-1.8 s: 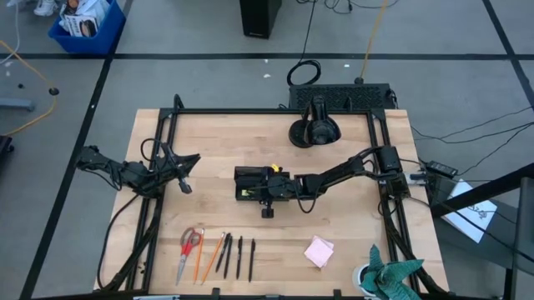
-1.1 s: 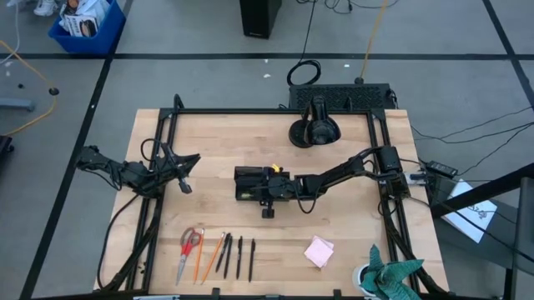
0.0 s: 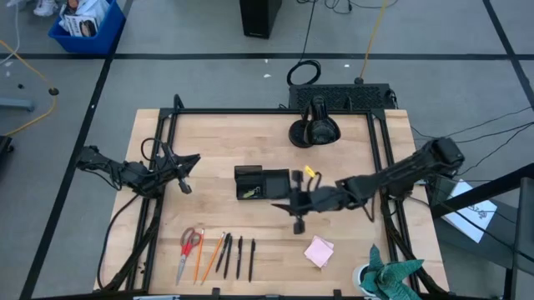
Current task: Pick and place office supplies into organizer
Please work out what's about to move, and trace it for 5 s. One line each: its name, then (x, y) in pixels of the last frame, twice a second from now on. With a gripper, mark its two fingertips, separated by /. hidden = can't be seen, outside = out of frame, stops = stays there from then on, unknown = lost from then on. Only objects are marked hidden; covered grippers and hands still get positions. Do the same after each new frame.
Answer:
robot's left gripper: (199, 155)/(201, 157) (199, 155)/(200, 157) (206, 168)/(207, 170) (219, 175)/(220, 177) (220, 218)/(222, 220) (210, 249)/(212, 250) (223, 242)/(225, 243) (218, 242)/(226, 247) (217, 237)/(226, 243) stops
robot's right gripper: (272, 204)/(272, 201) (285, 206)/(285, 205) (282, 192)/(281, 192) (283, 188)/(283, 188) (293, 193)/(293, 193) stops

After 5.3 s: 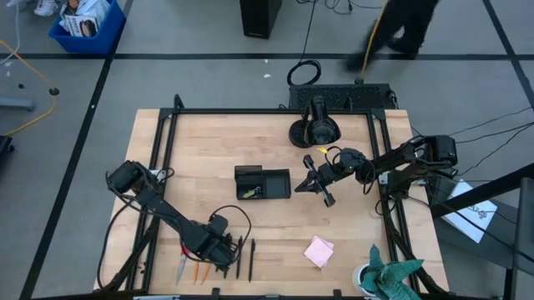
orange pencil: (213, 258) (213, 258) (212, 257) (213, 256) (217, 247) hidden (251, 192) (269, 167) (269, 161) (260, 168) (252, 169)
robot's left gripper: (215, 237)/(224, 242) (216, 238)/(224, 243) (222, 241)/(224, 242) (226, 236)/(228, 238) (228, 226)/(229, 226) (237, 202)/(238, 203) (267, 185)/(267, 187) (279, 160)/(279, 162) (276, 157)/(276, 158) (269, 161)/(269, 163) (260, 162)/(260, 164)

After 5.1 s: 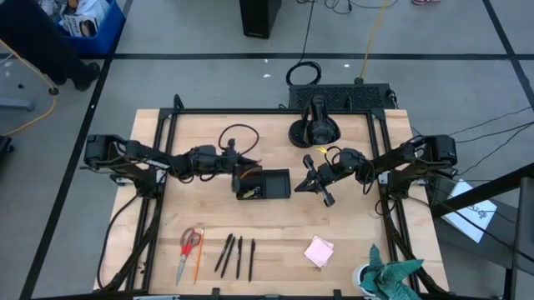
robot's left gripper: (257, 163)/(258, 164) (256, 164)/(257, 165) (256, 165)/(256, 167) (256, 165)/(257, 170) (259, 161)/(261, 169) (215, 234)/(219, 238) (202, 261)/(210, 265) (194, 256)/(203, 259) (197, 255)/(206, 259) (205, 250)/(213, 255) (212, 247)/(217, 250)

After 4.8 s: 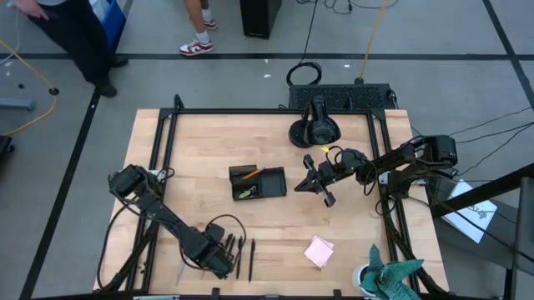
orange pencil: (203, 256) (205, 256) (209, 255) (212, 254) (214, 250) (215, 244) hidden (245, 187) (258, 172) (254, 170) (248, 172)
robot's left gripper: (209, 246)/(217, 251) (214, 247)/(217, 249) (213, 240)/(219, 244) (217, 229)/(223, 234) (221, 231)/(225, 234) (228, 227)/(230, 229) (235, 212)/(236, 213) (253, 180)/(254, 181) (273, 168)/(274, 168) (264, 163)/(264, 163) (254, 166)/(255, 167)

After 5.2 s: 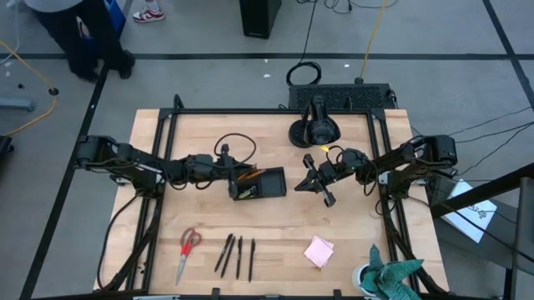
robot's left gripper: (253, 166)/(253, 168) (253, 168)/(253, 169) (251, 168)/(252, 170) (251, 164)/(253, 170) (250, 159)/(253, 167) (232, 198)/(236, 207) (219, 234)/(224, 242) (226, 234)/(231, 241) (227, 232)/(232, 240) (224, 236)/(229, 243) (219, 240)/(225, 247)

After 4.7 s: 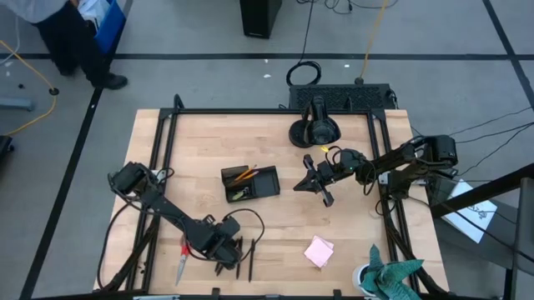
black pen: (224, 253) (225, 243) (226, 234) (227, 225) (236, 199) (246, 171) (236, 168) (239, 171) (238, 172) stops
robot's left gripper: (221, 238)/(227, 245) (220, 241)/(224, 246) (231, 237)/(232, 239) (239, 202)/(240, 203) (235, 180)/(236, 180) (253, 168)/(253, 169) (243, 163)/(244, 165) (245, 169)/(246, 170) (246, 167)/(247, 171) (252, 160)/(255, 169) (237, 214)/(240, 222)

